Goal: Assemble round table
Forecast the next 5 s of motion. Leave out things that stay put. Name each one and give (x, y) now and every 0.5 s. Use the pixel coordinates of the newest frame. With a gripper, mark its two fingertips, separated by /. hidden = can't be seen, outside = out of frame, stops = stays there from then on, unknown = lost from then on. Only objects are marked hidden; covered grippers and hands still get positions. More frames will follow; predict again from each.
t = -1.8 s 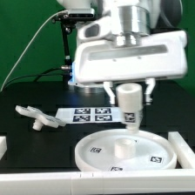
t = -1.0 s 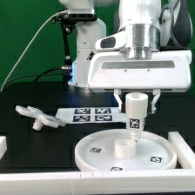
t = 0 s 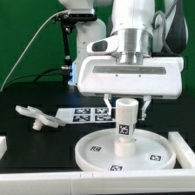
white cylindrical table leg: (126, 121) (124, 126) (125, 126) (125, 126) (122, 125) (121, 125) (122, 125) (126, 126) stops
gripper: (116, 118)/(137, 120) (113, 123)/(135, 124) (108, 120)/(141, 121) (108, 116)/(143, 117) (101, 118)/(134, 120) (108, 118)/(127, 121) (115, 118)/(126, 123) (124, 119)/(125, 125) (124, 118)/(125, 127) (125, 118)/(124, 127) (111, 118)/(132, 124)

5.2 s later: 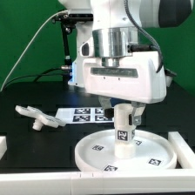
white cylindrical table leg: (125, 127) (125, 127) (123, 127) (121, 127) (122, 127) (123, 127) (127, 127) (126, 127) stops
gripper: (110, 119)/(133, 124) (110, 118)/(145, 117) (99, 120)/(134, 119) (105, 120)/(128, 120) (111, 119)/(129, 123) (118, 117)/(124, 123) (131, 117)/(128, 122) (121, 113)/(131, 122) (116, 114)/(139, 121) (109, 114)/(144, 115) (111, 114)/(134, 114)

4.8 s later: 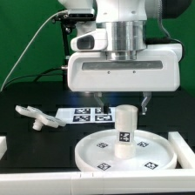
gripper: (107, 114)/(139, 114) (113, 113)/(132, 116) (118, 112)/(126, 118) (121, 111)/(129, 120) (112, 111)/(137, 118) (109, 116)/(143, 117) (110, 117)/(143, 115) (111, 121)/(137, 115) (116, 120)/(139, 113) (119, 117)/(137, 115) (116, 118)/(138, 119)

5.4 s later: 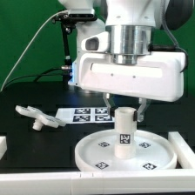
white round tabletop: (126, 154) (126, 154) (126, 154) (126, 154) (126, 154) (126, 154) (122, 154) (121, 154) (123, 154) (126, 154) (126, 154)
gripper: (116, 117)/(135, 120) (117, 116)/(129, 120) (114, 114)/(136, 120) (108, 116)/(141, 119) (117, 117)/(148, 115) (106, 120)/(132, 115) (109, 123)/(130, 119) (112, 122)/(130, 120) (117, 124)/(137, 127) (124, 126)/(139, 130) (119, 117)/(149, 122)

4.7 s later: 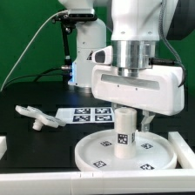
white cylindrical table leg: (125, 131) (125, 131) (125, 131) (125, 131) (125, 130) (119, 131) (124, 131) stops
white round tabletop: (126, 154) (126, 154) (126, 154) (126, 154) (125, 154) (120, 154) (124, 154) stops
gripper: (124, 126)/(140, 130) (116, 115)/(149, 117) (108, 119)/(140, 117) (105, 122)/(133, 118) (106, 123)/(133, 118) (110, 122)/(129, 119) (115, 119)/(137, 121) (115, 118)/(132, 123) (112, 120)/(128, 127) (116, 117)/(143, 123) (115, 117)/(145, 122)

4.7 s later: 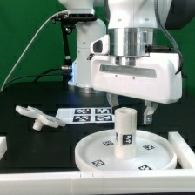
white cylindrical table leg: (126, 131) (126, 131) (126, 131) (123, 131) (121, 131) (125, 131) stops
white round tabletop: (126, 154) (126, 154) (126, 154) (122, 154) (120, 154) (125, 154) stops
gripper: (118, 116)/(143, 122) (113, 121)/(146, 124) (111, 122)/(144, 122) (105, 124)/(131, 120) (108, 123)/(127, 121) (116, 122)/(137, 124) (116, 124)/(135, 128) (116, 124)/(133, 129) (122, 124)/(126, 130) (127, 124)/(122, 130) (129, 122)/(120, 131)

